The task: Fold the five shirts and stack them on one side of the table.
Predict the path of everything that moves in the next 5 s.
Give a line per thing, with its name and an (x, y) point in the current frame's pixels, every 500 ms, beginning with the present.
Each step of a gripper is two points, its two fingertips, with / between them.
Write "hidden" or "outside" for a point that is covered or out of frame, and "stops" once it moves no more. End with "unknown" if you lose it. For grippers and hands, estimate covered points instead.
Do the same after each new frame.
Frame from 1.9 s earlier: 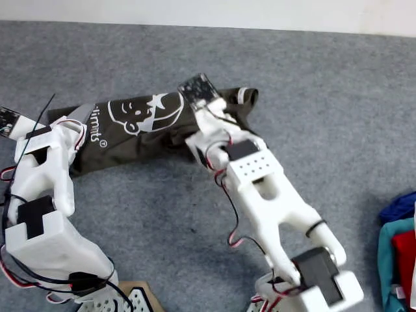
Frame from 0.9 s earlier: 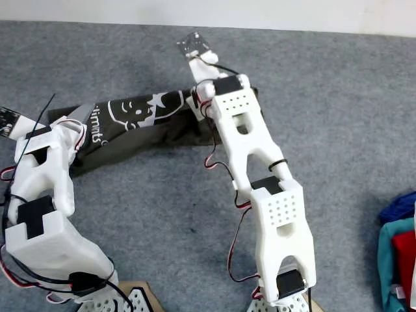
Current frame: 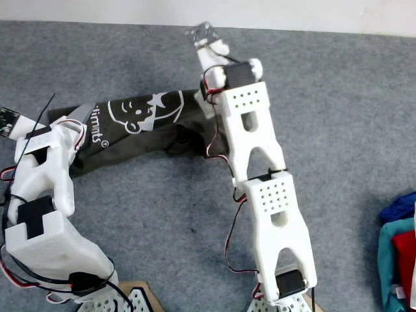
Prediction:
right gripper: (211, 117)/(216, 115) (203, 128)/(208, 125) (188, 164)/(193, 161) (211, 147)/(216, 144) (222, 126)/(227, 124) (231, 107)/(236, 106) (240, 94)/(245, 93) (222, 119)/(227, 117) (210, 146)/(215, 143) (193, 150)/(199, 147) (200, 144)/(205, 141)

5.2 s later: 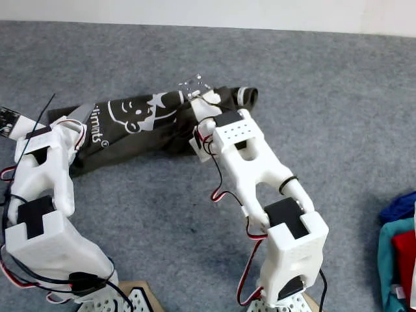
right gripper: (205, 141)/(210, 138) (211, 126)/(216, 124) (217, 112)/(222, 110) (223, 104)/(229, 103) (230, 102)/(235, 101) (211, 138)/(216, 136) (212, 146)/(217, 144) (202, 135)/(207, 133) (192, 121)/(197, 119) (186, 115)/(191, 113) (188, 114)/(194, 111)

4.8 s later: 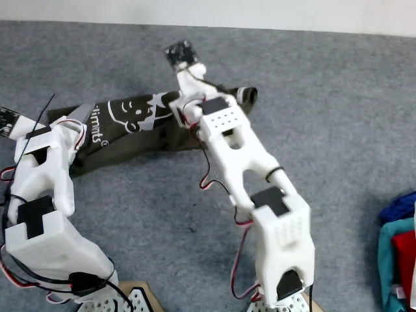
dark olive printed shirt: (153, 126) (153, 126) (153, 126) (153, 126) (153, 126) (153, 126) (153, 126) (166, 122) (193, 117) (210, 115) (212, 113)
left gripper: (95, 104)/(90, 109) (90, 92)/(84, 93) (90, 106)/(76, 108) (98, 147)/(64, 154) (82, 160)/(56, 164) (74, 161)/(56, 162) (71, 154)/(61, 154) (104, 124)/(99, 124) (165, 96)/(160, 96) (215, 93)/(210, 93) (237, 105)/(232, 104)
right gripper: (185, 107)/(190, 105) (193, 124)/(198, 121) (196, 129)/(201, 126) (196, 129)/(201, 126) (196, 129)/(201, 126) (196, 129)/(201, 126) (198, 129)/(203, 125) (210, 125)/(215, 122) (228, 120)/(233, 119) (245, 118)/(250, 117) (281, 115)/(286, 115)

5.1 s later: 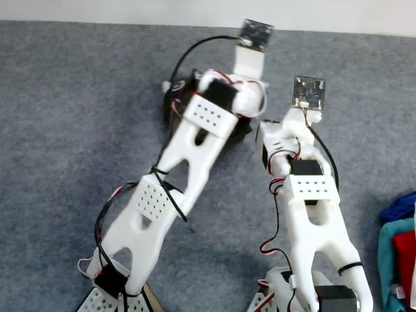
left gripper: (242, 108)/(237, 107) (269, 101)/(233, 100) (207, 81)/(157, 92) (172, 100)/(137, 106) (169, 110)/(146, 112) (174, 119)/(159, 120) (176, 121)/(162, 122) (176, 121)/(162, 122) (176, 121)/(162, 122) (176, 121)/(162, 122) (173, 118)/(160, 119)
right gripper: (288, 114)/(293, 115) (288, 114)/(293, 115) (280, 118)/(285, 118) (241, 109)/(247, 109) (213, 102)/(219, 101) (220, 97)/(226, 96) (234, 90)/(240, 89) (244, 87)/(249, 87) (250, 87)/(255, 87) (257, 87)/(262, 87) (242, 106)/(249, 105)

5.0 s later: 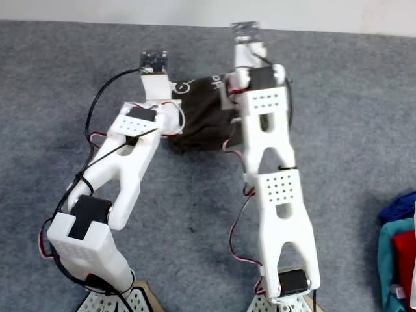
left gripper: (173, 118)/(160, 119) (171, 113)/(158, 114) (174, 106)/(161, 106) (176, 103)/(163, 102) (170, 97)/(154, 97) (166, 93)/(146, 93) (163, 92)/(145, 93) (161, 92)/(144, 93) (159, 92)/(143, 94) stops
right gripper: (242, 106)/(249, 105) (235, 119)/(242, 119) (238, 136)/(244, 135) (250, 135)/(256, 134) (256, 121)/(263, 121) (258, 115)/(264, 115) (254, 119)/(260, 118) (250, 122)/(256, 122) (255, 120)/(260, 120) (266, 114)/(272, 114) (253, 123)/(258, 123)

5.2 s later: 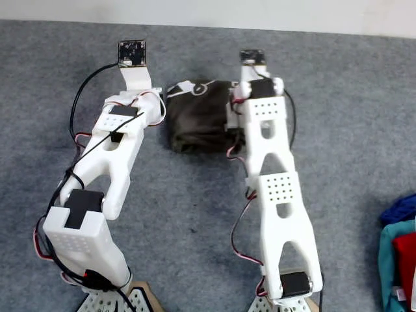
dark olive printed shirt: (214, 117) (221, 117) (222, 117) (223, 117) (220, 116) (207, 118) (198, 116) (196, 116) (195, 115) stops
left gripper: (157, 92)/(141, 94) (181, 97)/(166, 96) (210, 97)/(197, 95) (213, 107)/(202, 105) (203, 105)/(198, 103) (170, 113)/(164, 113) (157, 114)/(152, 114) (162, 114)/(156, 114) (166, 113)/(161, 113) (164, 113)/(159, 113) (157, 112)/(152, 112)
right gripper: (248, 127)/(253, 127) (274, 126)/(280, 127) (279, 125)/(284, 126) (281, 124)/(286, 125) (274, 105)/(280, 106) (274, 107)/(280, 108) (273, 112)/(279, 113) (273, 112)/(279, 113) (273, 112)/(279, 113) (268, 111)/(274, 112) (261, 109)/(266, 110)

